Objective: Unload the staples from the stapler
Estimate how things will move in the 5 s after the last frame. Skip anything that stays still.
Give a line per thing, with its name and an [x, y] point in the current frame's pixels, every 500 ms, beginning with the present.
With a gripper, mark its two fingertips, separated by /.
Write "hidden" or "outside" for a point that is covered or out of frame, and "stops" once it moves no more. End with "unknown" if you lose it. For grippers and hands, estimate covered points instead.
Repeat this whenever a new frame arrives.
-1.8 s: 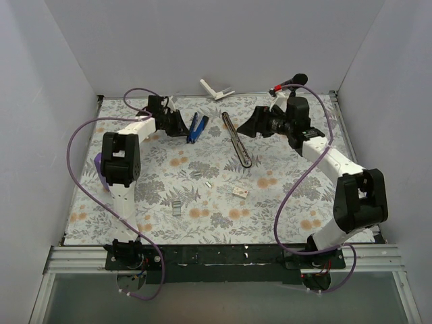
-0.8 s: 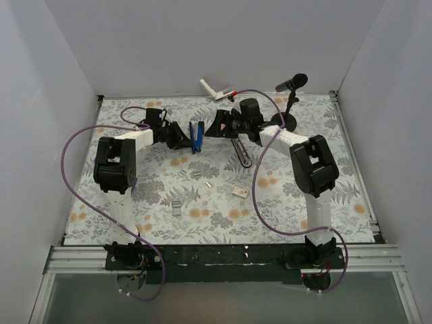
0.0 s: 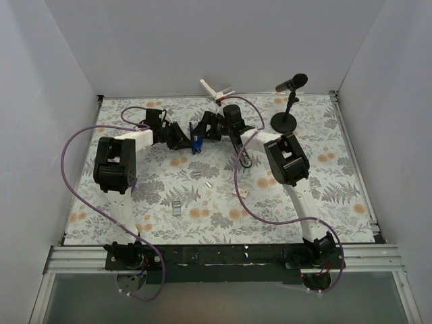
blue stapler: [196, 136] [193, 137] [201, 121] [202, 117] [201, 120] [201, 124] [199, 127] [199, 134] [201, 138] [196, 132] [193, 129]
left gripper: [192, 144]/[190, 147] [191, 144]/[190, 151] [186, 119]/[180, 128] [189, 108]/[183, 118] [190, 110]/[186, 119] [192, 115]/[188, 120] [190, 118]/[188, 121] [192, 123]/[190, 127] [192, 125]/[190, 129] [177, 112]/[174, 116] [174, 109]/[171, 113]
right gripper: [194, 130]/[200, 138] [193, 132]/[198, 137] [201, 116]/[205, 122] [202, 113]/[205, 119] [201, 116]/[205, 122] [200, 119]/[205, 125] [196, 123]/[201, 129] [188, 118]/[197, 123] [192, 121]/[201, 127] [216, 142]/[220, 148] [211, 147]/[218, 153]

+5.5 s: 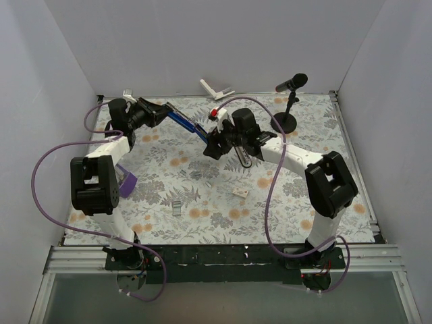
blue stapler: [190, 126] [193, 124] [194, 123] [211, 110] [221, 107] [229, 98] [229, 90] [228, 96] [220, 106] [207, 113] [193, 120]
white stapler: [216, 91] [216, 91] [216, 91] [216, 91] [216, 91] [216, 91] [216, 91] [215, 96] [212, 101] [208, 107] [203, 112]
left gripper: [171, 107]/[169, 112] [173, 104]/[170, 112] [163, 99]/[157, 111] [168, 121]/[159, 131] [165, 139]/[155, 147] [165, 139]/[154, 148] [165, 139]/[154, 148] [164, 138]/[153, 147] [163, 137]/[152, 146] [160, 135]/[151, 145] [157, 133]/[149, 144]
right gripper: [205, 151]/[214, 158] [207, 145]/[216, 153] [206, 140]/[214, 149] [216, 115]/[222, 126] [227, 109]/[233, 120] [234, 100]/[238, 112] [234, 92]/[237, 105] [233, 100]/[237, 112] [227, 112]/[232, 123] [214, 118]/[219, 129] [201, 125]/[207, 135]

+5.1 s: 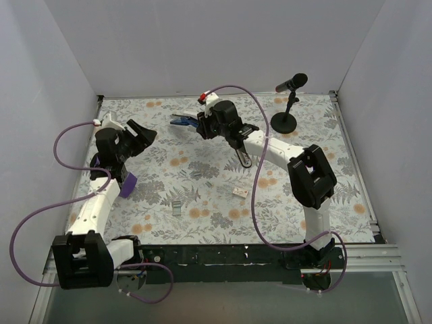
blue stapler: [190, 122] [180, 134] [173, 140] stops
white stapler: [202, 113] [202, 113] [202, 113] [202, 113] [202, 113] [202, 113] [202, 113] [202, 114] [202, 117] [204, 119] [208, 119]
left gripper: [157, 132]/[149, 144] [154, 134]/[146, 145] [152, 136]/[145, 145] [152, 132]/[145, 142] [164, 117]/[155, 130] [183, 99]/[171, 118] [194, 104]/[184, 124] [193, 106]/[184, 126] [194, 109]/[185, 128] [196, 111]/[188, 126] [198, 109]/[193, 118]
right gripper: [198, 127]/[204, 137] [190, 142]/[197, 151] [185, 150]/[193, 160] [186, 147]/[196, 158] [199, 149]/[209, 160] [218, 153]/[227, 165] [222, 155]/[231, 168] [224, 153]/[232, 167] [227, 149]/[236, 164] [227, 148]/[237, 164] [225, 152]/[235, 166]

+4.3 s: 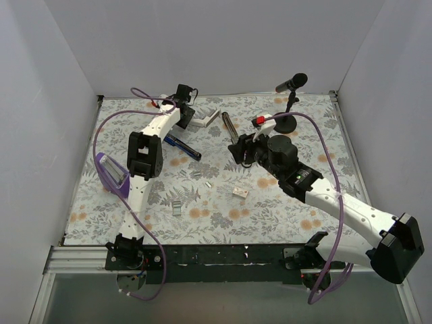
white stapler: [203, 119] [207, 119] [211, 119] [214, 129] [213, 140] stops
left gripper: [195, 111]/[186, 129] [197, 110]/[191, 121] [201, 107]/[199, 113] [208, 113]/[204, 119] [209, 124]/[205, 129] [211, 126]/[208, 130] [210, 129]/[205, 136] [203, 123]/[208, 133] [193, 111]/[208, 122] [175, 98]/[191, 105] [168, 152]/[166, 158]
right gripper: [228, 147]/[238, 163] [226, 150]/[235, 165] [224, 154]/[234, 167] [230, 148]/[240, 160] [230, 146]/[240, 156] [228, 146]/[239, 156] [228, 146]/[238, 156] [228, 146]/[238, 156] [229, 148]/[240, 157] [233, 150]/[243, 159] [236, 158]/[247, 167]

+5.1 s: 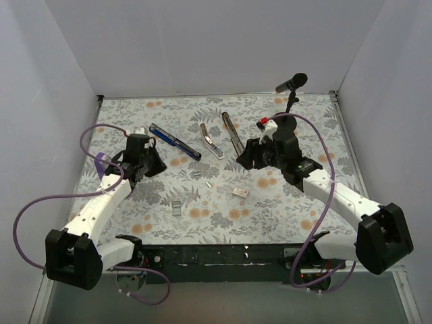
left gripper: [166, 167]/[159, 171] [168, 197]/[163, 201] [169, 206]/[165, 210] [178, 208]/[175, 214] [182, 191]/[174, 196] [166, 140]/[159, 144] [164, 136]/[165, 148] [163, 131]/[172, 151] [161, 128]/[174, 152] [157, 127]/[171, 152] [148, 130]/[165, 154]
right gripper: [237, 160]/[248, 169] [237, 161]/[248, 171] [238, 161]/[249, 171] [238, 162]/[250, 173] [234, 163]/[245, 173] [209, 167]/[218, 175] [205, 171]/[213, 181] [201, 175]/[208, 188] [196, 178]/[204, 192] [200, 178]/[211, 185] [198, 178]/[215, 188]

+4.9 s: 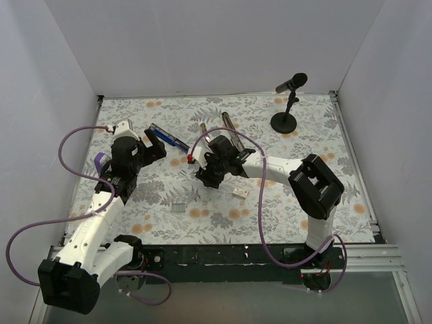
left gripper: [149, 130]/[165, 155] [144, 130]/[163, 153] [140, 130]/[161, 153] [140, 130]/[161, 153] [137, 130]/[159, 152] [134, 130]/[157, 151] [127, 133]/[150, 151] [117, 137]/[140, 147] [107, 141]/[129, 144] [103, 142]/[126, 142] [103, 142]/[126, 142]
right gripper: [198, 178]/[215, 188] [198, 180]/[216, 190] [198, 181]/[217, 191] [196, 182]/[215, 191] [197, 180]/[215, 189] [196, 181]/[214, 190] [187, 195]/[203, 200] [182, 199]/[198, 204] [176, 203]/[194, 209] [175, 204]/[194, 210] [173, 205]/[191, 211]

